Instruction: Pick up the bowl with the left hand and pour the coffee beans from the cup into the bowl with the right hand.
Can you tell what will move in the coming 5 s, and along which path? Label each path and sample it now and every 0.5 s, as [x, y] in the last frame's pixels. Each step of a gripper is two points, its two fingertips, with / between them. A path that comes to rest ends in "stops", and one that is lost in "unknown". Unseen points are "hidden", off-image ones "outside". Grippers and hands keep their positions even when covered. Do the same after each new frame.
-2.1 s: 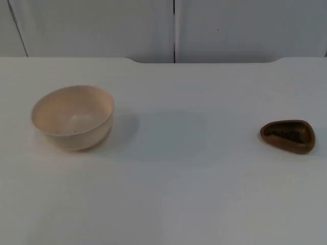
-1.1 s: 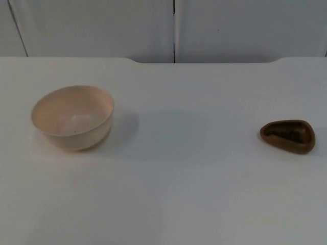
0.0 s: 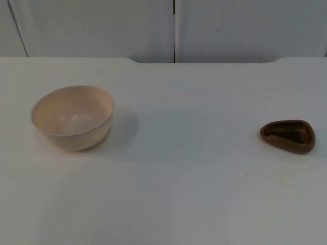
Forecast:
robot's left gripper: outside outside outside outside outside outside/[36, 66] outside/[50, 79] [16, 107]/[64, 91] [12, 129]/[55, 103] [23, 145]/[61, 117] [29, 138]/[52, 120]

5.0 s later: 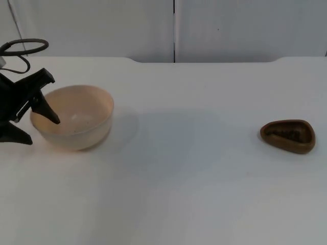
beige bowl: [73, 117] [78, 117] [95, 115] [135, 128] [163, 150] [172, 156] [169, 155] [163, 152] [163, 150] stops
robot's left gripper: [29, 138]/[52, 120] [39, 131]/[43, 128] [55, 126]/[56, 125] [88, 136]/[89, 136] [128, 154]/[128, 154] [126, 161]/[127, 161] [119, 161]/[120, 160] [117, 156]/[118, 155] stops

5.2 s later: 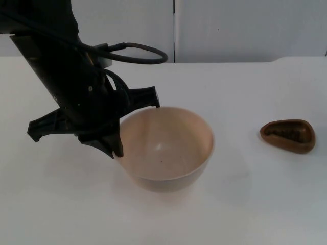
brown wooden cup: [289, 136] [289, 136] [289, 136] [289, 136] [289, 136] [289, 136] [288, 136] [288, 136] [288, 135] [287, 130] [289, 115]
coffee beans: [286, 135] [286, 135] [286, 135] [286, 135] [286, 135] [286, 135] [286, 135] [285, 135] [285, 135] [285, 130] [285, 115]
robot's right gripper: outside outside outside outside [311, 109]/outside [299, 137]/outside [295, 139]/outside [296, 137]/[317, 140] [302, 137]/[310, 138] [302, 133]/[310, 134] [304, 117]/[311, 118]

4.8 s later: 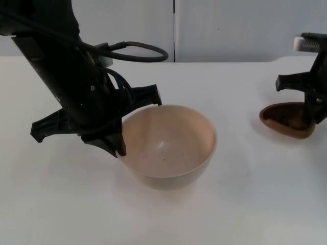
brown wooden cup: [288, 120] [292, 104] [307, 61] [293, 39] [239, 48] [217, 46] [221, 38] [218, 36] [210, 31] [207, 20] [206, 11]
coffee beans: [285, 120] [287, 105] [301, 62] [286, 42] [233, 53] [210, 53] [215, 44] [212, 43] [204, 38] [199, 31] [196, 26]
robot's right gripper: [305, 120]/[312, 121] [309, 103]/[316, 104] outside [317, 37]/[325, 36] [252, 41]/[260, 39] [231, 30]/[239, 26] [236, 20]/[243, 15] [236, 17]/[243, 12] [217, 11]/[223, 4] outside outside

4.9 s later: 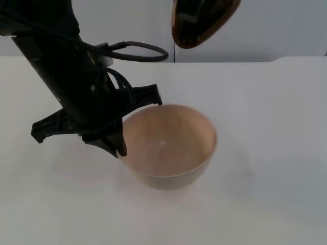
brown wooden cup: [205, 11] [210, 12] [208, 5] [188, 1] [183, 6] [193, 7] [191, 5] [207, 33] [206, 45] [221, 68] [232, 82]
coffee beans: [196, 24] [199, 31] [193, 41] [160, 166] [162, 166] [164, 163] [159, 166] stops
robot's right gripper: outside outside outside outside outside outside outside [202, 6]/outside [208, 20]/[213, 10] [228, 58]/[233, 51] [243, 71]/[249, 67]

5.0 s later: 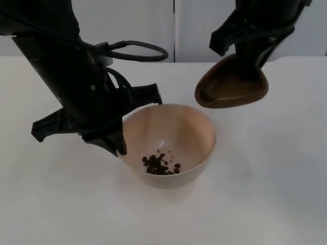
beige bowl: [168, 145] [153, 148] [132, 143] [133, 153] [133, 157] [133, 157] [134, 158] stops
brown wooden cup: [232, 82] [231, 80] [266, 105] [266, 142] [266, 161] [266, 163] stops
coffee beans: [159, 165] [145, 168] [124, 161] [129, 171] [131, 174] [131, 174] stops
robot's left gripper: [122, 152]/[123, 152] [108, 149]/[109, 149] [89, 145]/[89, 145] [92, 162]/[92, 162] [92, 163]/[93, 163] [91, 163]/[92, 163] [90, 165]/[94, 164] [74, 166]/[109, 161] [64, 104]/[102, 100] outside outside
robot's right gripper: [243, 71]/[249, 67] [243, 69]/[249, 66] [279, 99]/[286, 97] [283, 133]/[289, 131] [278, 158]/[284, 156] [278, 157]/[284, 156] [278, 157]/[284, 156] [278, 157]/[284, 156] [272, 159]/[289, 155] [272, 134]/[299, 128] [302, 60]/outside

